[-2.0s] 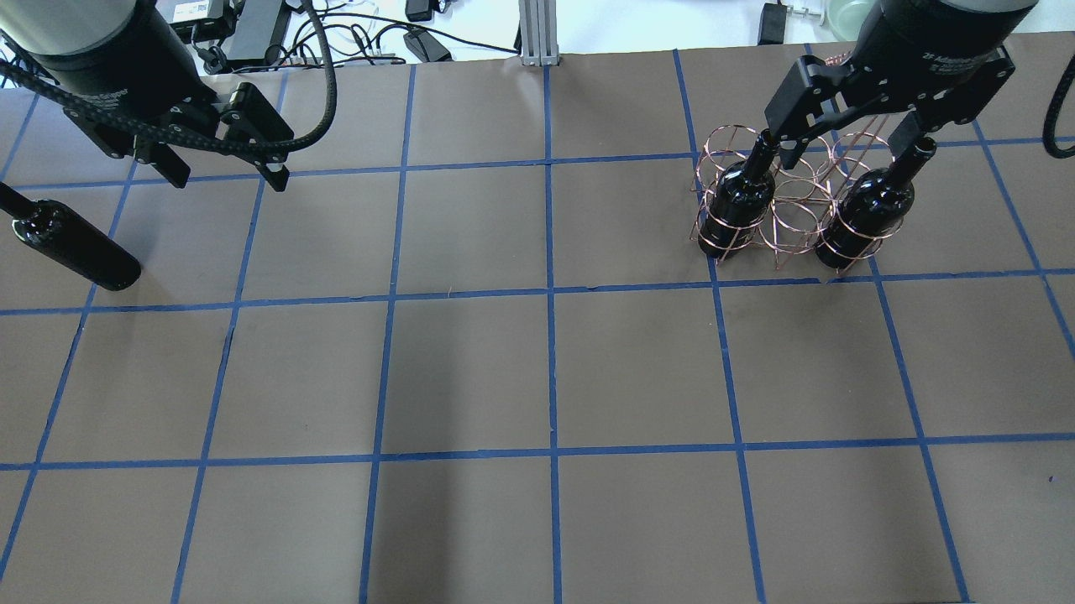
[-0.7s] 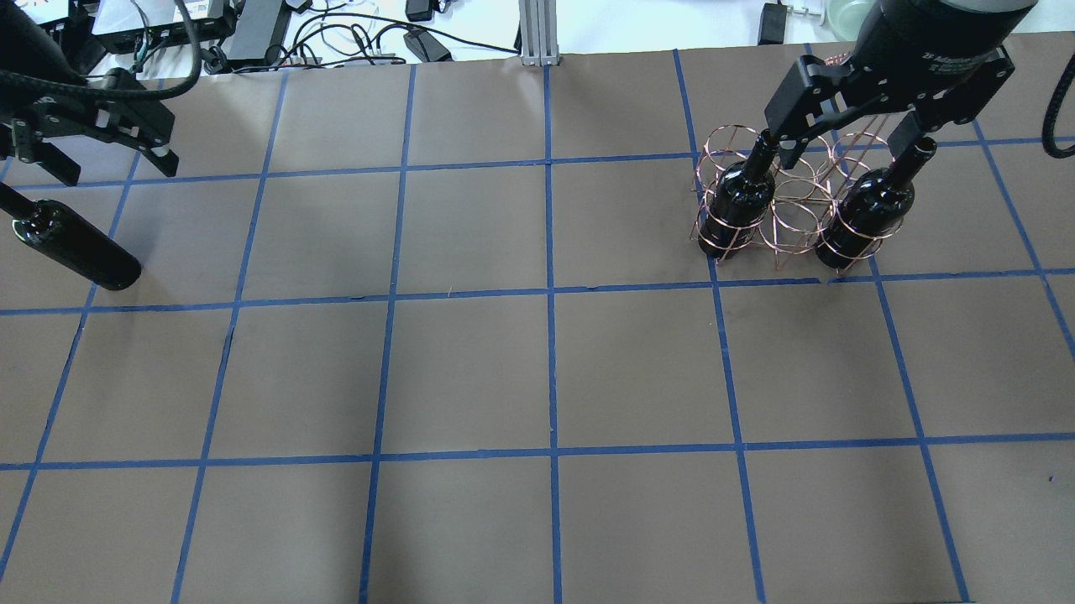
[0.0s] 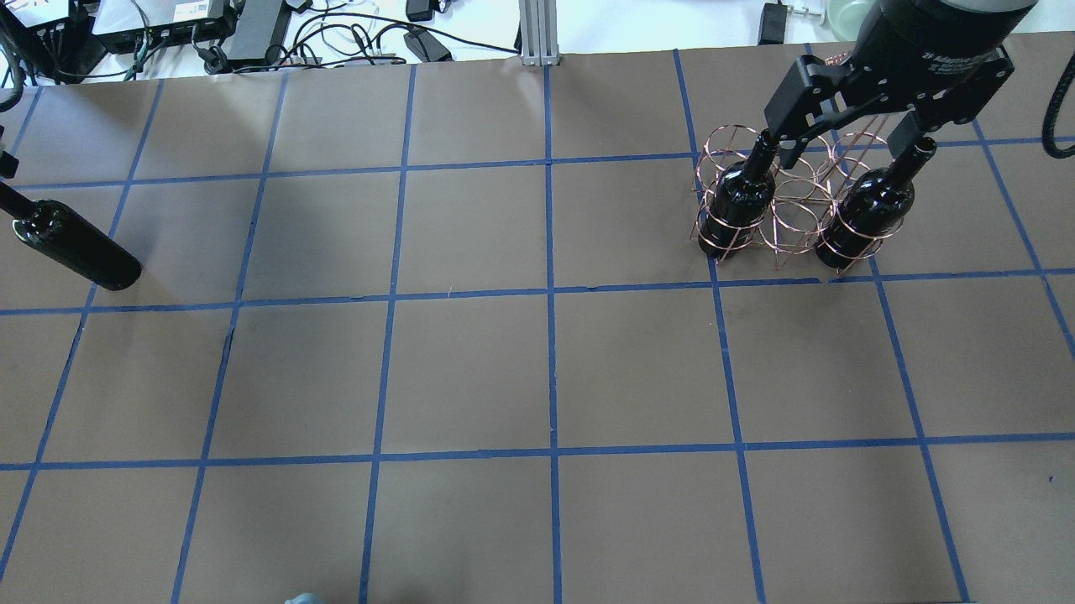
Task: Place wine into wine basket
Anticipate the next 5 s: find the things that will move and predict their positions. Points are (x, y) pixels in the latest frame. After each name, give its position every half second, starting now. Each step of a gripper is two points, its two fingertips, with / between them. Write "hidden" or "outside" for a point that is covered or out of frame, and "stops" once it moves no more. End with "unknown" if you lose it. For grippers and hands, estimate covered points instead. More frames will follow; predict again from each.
dark wine bottle: (71, 240) (71, 240) (71, 240) (71, 240) (71, 240) (71, 240) (71, 240) (87, 220) (107, 196) (161, 186) (257, 222)
robot's left gripper: outside/(11, 169) outside outside outside/(16, 199) outside/(25, 204) outside/(23, 200) outside/(27, 199) outside/(21, 197) (26, 158)/(50, 159) (94, 132)/(120, 133) (207, 172)/(233, 172)

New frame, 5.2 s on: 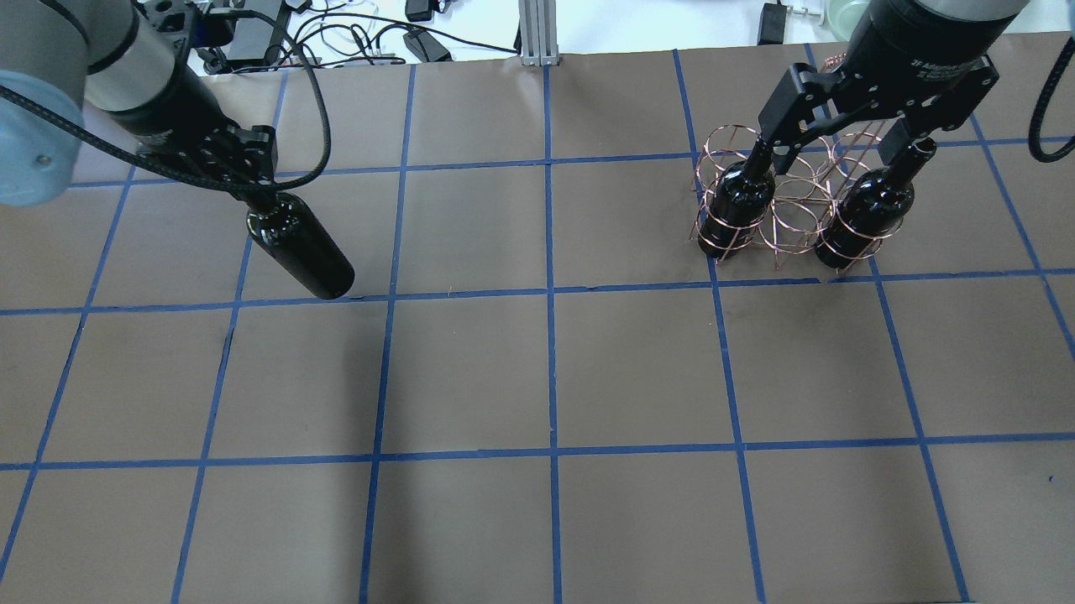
dark wine bottle: (296, 240) (353, 309) (369, 351) (375, 369) (378, 371) (379, 373) (383, 392) stops
robot's left gripper: (249, 196)/(275, 196) (314, 266)/(339, 267) (327, 312)/(353, 313) (340, 327)/(366, 329) (341, 325)/(366, 326) (339, 328)/(365, 330) (332, 324)/(372, 326) (298, 289)/(373, 292) (234, 223)/(316, 221) (159, 188)/(248, 181) (145, 193)/(234, 186)
robot's right gripper: (781, 165)/(880, 157) (782, 167)/(882, 158) (781, 165)/(881, 156) (779, 166)/(878, 157) (777, 169)/(876, 160) (778, 170)/(877, 162) (779, 170)/(879, 161) (772, 166)/(874, 155) (702, 151)/(806, 142) (624, 173)/(730, 173) (527, 206)/(631, 213)

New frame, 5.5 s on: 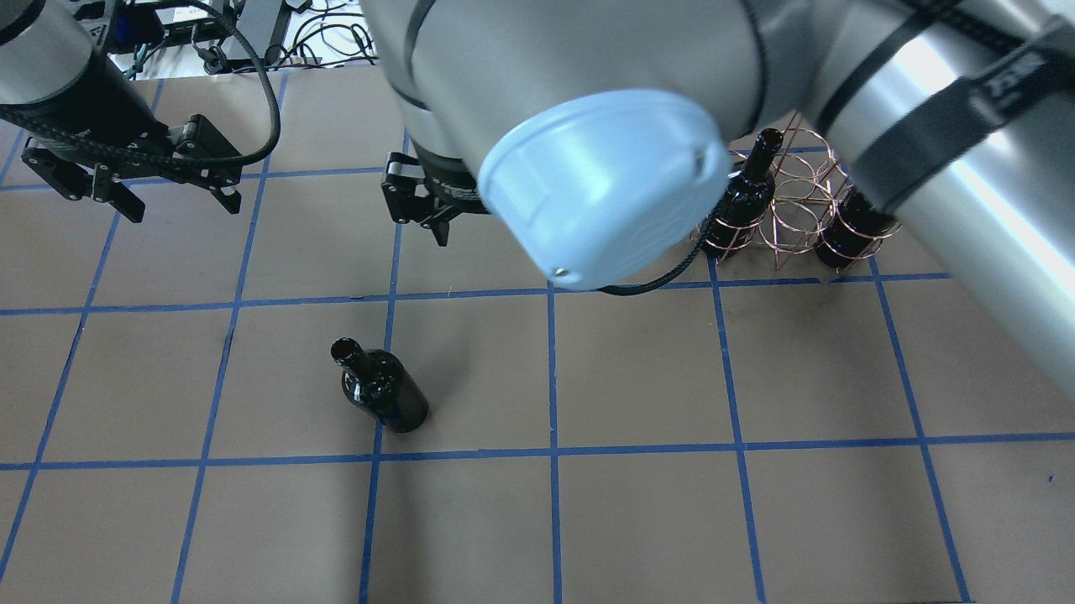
dark wine bottle: (381, 388) (381, 388) (381, 388) (381, 388) (381, 387) (382, 384) (383, 380) (443, 338) (616, 265) (764, 219) (833, 192)
robot's left gripper: (144, 216)/(234, 207) (139, 204)/(226, 193) (121, 200)/(209, 188) (67, 219)/(158, 206) (67, 239)/(157, 225) (52, 232)/(144, 217) (51, 229)/(143, 215) (51, 231)/(144, 216) (64, 228)/(156, 214) (72, 226)/(163, 210) (137, 217)/(227, 210)
robot's right gripper: (450, 238)/(548, 245) (379, 267)/(467, 276) (323, 308)/(407, 315) (320, 336)/(401, 338) (329, 348)/(402, 350) (343, 361)/(376, 362) (347, 358)/(375, 359) (411, 302)/(441, 302) (601, 215)/(632, 211) (778, 160)/(806, 152) (853, 131)/(882, 123)

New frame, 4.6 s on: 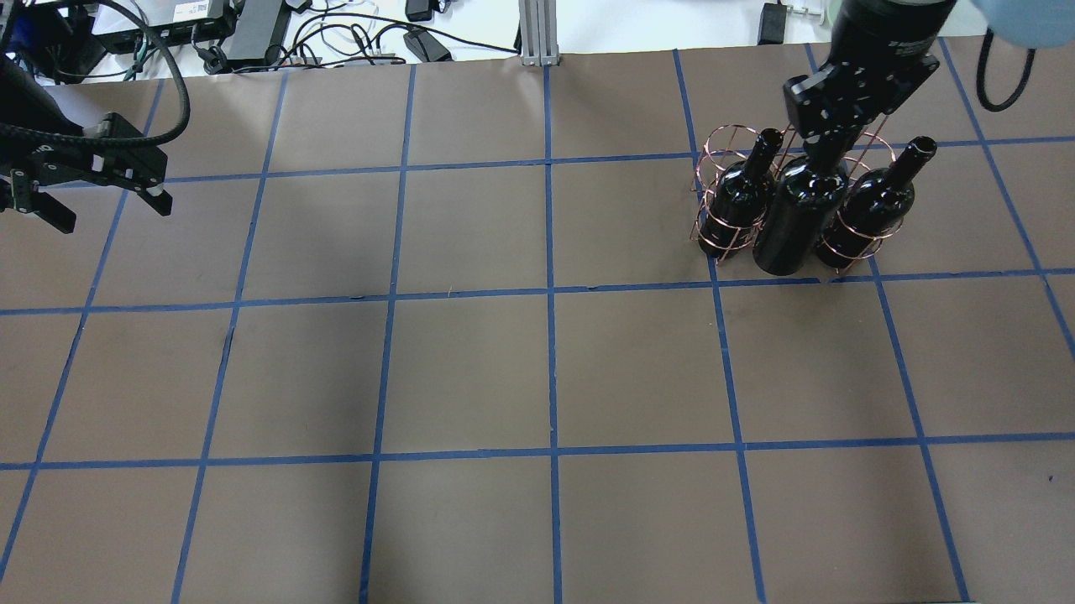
dark wine bottle: (801, 208) (830, 179) (826, 150) (825, 148) (827, 159) (824, 174) (810, 195) (805, 203) stops
robot's left gripper: (77, 225)/(167, 209) (160, 216)/(250, 213) (220, 219)/(305, 209) (226, 218)/(310, 208) (227, 214)/(310, 210) (204, 221)/(290, 220) (162, 191)/(250, 188) (142, 184)/(232, 180) (150, 190)/(240, 185) (164, 187)/(254, 177) (165, 188)/(256, 178)
robot's right gripper: (809, 152)/(838, 144) (853, 117)/(882, 109) (841, 83)/(868, 75) (847, 92)/(873, 85) (854, 108)/(881, 101) (846, 119)/(871, 112) (828, 146)/(852, 139) (817, 143)/(872, 128) (827, 125)/(903, 103) (772, 147)/(871, 130) (735, 167)/(837, 152)

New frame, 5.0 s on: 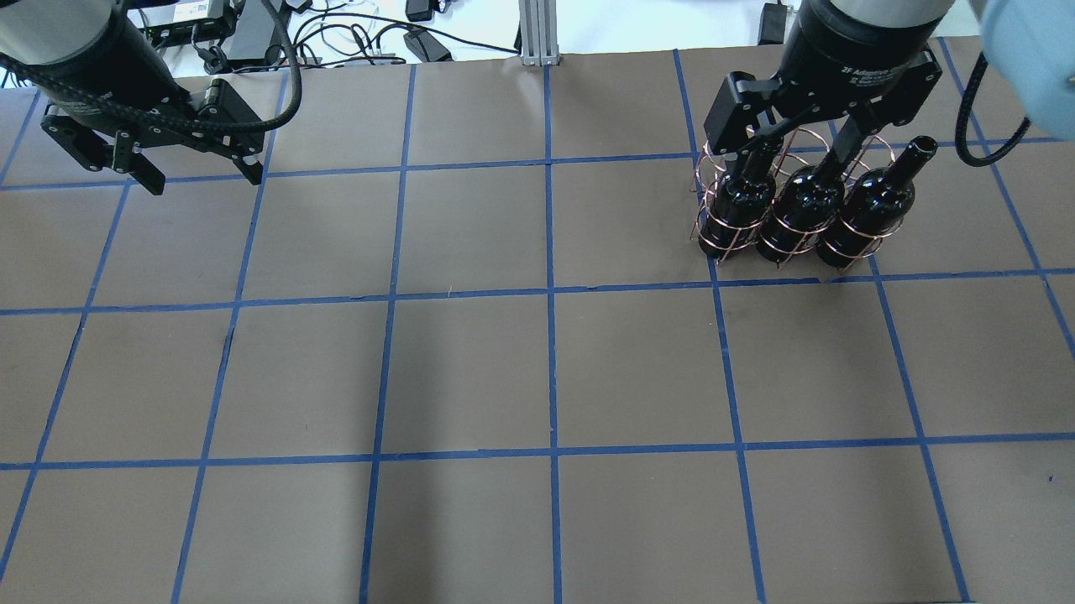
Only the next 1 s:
robot's right gripper: (734, 169)/(836, 154) (729, 178)/(831, 172) (728, 178)/(830, 175)

